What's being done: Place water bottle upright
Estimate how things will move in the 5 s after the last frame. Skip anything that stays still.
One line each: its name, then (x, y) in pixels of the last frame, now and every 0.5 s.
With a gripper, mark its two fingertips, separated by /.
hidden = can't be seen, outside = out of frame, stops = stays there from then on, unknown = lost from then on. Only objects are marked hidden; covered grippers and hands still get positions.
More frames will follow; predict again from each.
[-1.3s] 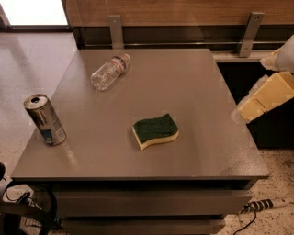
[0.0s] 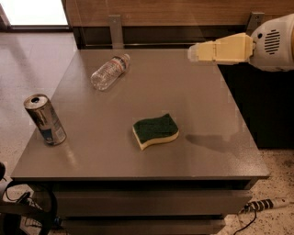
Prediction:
robot gripper with yellow fingers: (190, 54)/(246, 42) (184, 52)/(240, 43) (170, 45)/(227, 46) (150, 48)/(209, 56) (130, 51)/(190, 66) (127, 50)/(184, 67) (120, 50)/(176, 67) (108, 51)/(164, 68) (99, 54)/(154, 72) (94, 55)/(146, 75) (90, 55)/(137, 74)

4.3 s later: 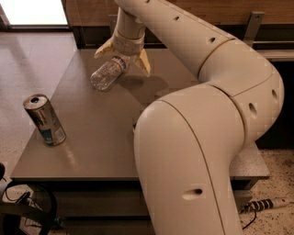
clear plastic water bottle: (110, 72) (110, 72) (110, 72) (105, 71) (103, 71) (101, 71) (104, 67) (112, 59) (122, 51) (131, 38) (136, 31)
robot gripper with yellow fingers: (96, 56)/(148, 75) (91, 54)/(140, 74) (88, 56)/(131, 73) (95, 61)/(121, 72) (96, 63)/(116, 71) (95, 63)/(114, 71) (98, 58)/(117, 65) (105, 50)/(124, 57) (115, 41)/(134, 49) (124, 27)/(141, 34) (129, 23)/(145, 28)

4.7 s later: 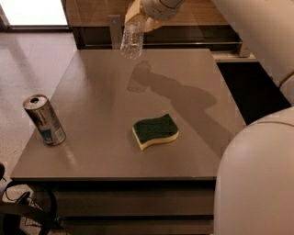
clear plastic water bottle: (134, 34) (138, 29) (139, 26) (139, 24) (138, 23) (138, 27) (141, 30) (142, 36) (138, 42) (134, 44) (132, 48)
robot gripper with yellow fingers: (126, 23)/(144, 30) (130, 23)/(146, 28) (132, 22)/(145, 24) (132, 21)/(143, 20) (131, 23)/(140, 18) (135, 29)/(142, 21) (139, 33)/(146, 23) (140, 41)/(147, 30) (135, 48)/(143, 36) (132, 51)/(141, 39) (129, 55)/(138, 43)

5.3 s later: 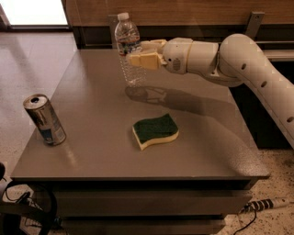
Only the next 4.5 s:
clear plastic water bottle: (130, 51) (126, 56) (121, 62) (116, 62) (113, 60) stops
robot gripper with yellow fingers: (128, 59)/(137, 46) (124, 63)/(134, 49) (118, 69)/(128, 55) (113, 70)/(123, 55) (111, 67)/(120, 53) (108, 67)/(117, 52) (107, 69)/(116, 55) stops

